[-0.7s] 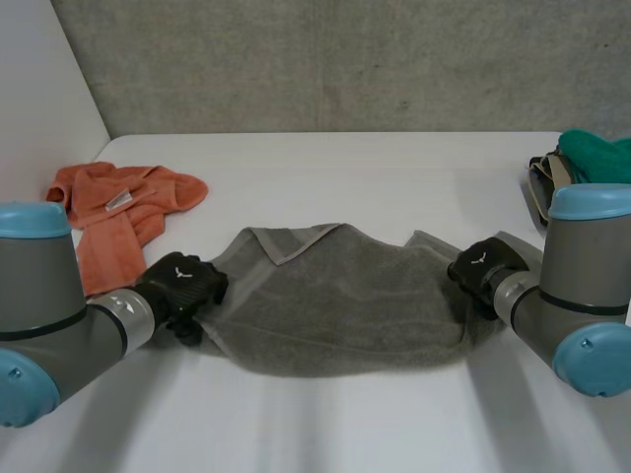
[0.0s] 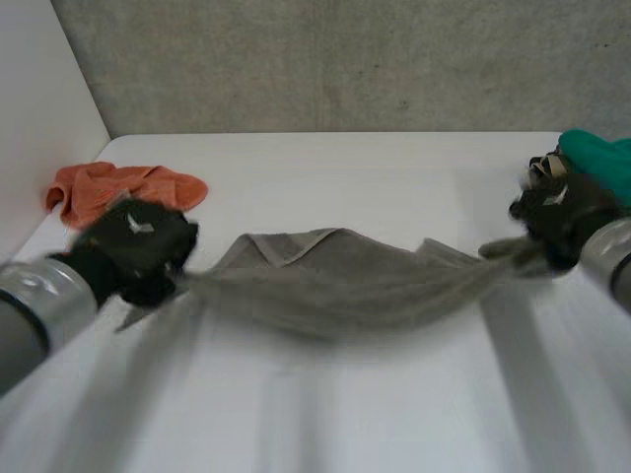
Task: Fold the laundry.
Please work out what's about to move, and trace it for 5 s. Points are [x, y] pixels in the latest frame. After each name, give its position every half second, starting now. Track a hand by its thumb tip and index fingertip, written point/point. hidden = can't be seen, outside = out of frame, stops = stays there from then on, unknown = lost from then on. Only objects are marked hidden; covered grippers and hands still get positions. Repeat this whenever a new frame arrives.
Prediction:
grey towel: [340, 284] [335, 299] [329, 315] [326, 314] [324, 223] [320, 74] [320, 199] [331, 231] [331, 217] [330, 156] [333, 127]
left black robot hand: [175, 285]/[181, 270] [185, 274]/[191, 258] [195, 262]/[200, 247] [200, 253]/[205, 237] outside outside [175, 236]/[181, 222] [169, 280]/[176, 263] [121, 219]/[123, 203] [64, 137]/[64, 116] outside
right black robot hand: [544, 258]/[529, 241] [524, 273]/[508, 236] [504, 287]/[486, 230] [472, 322]/[457, 273] outside outside [501, 191]/[491, 176] [513, 265]/[503, 249] [565, 209]/[553, 190] [626, 147]/[608, 122] outside

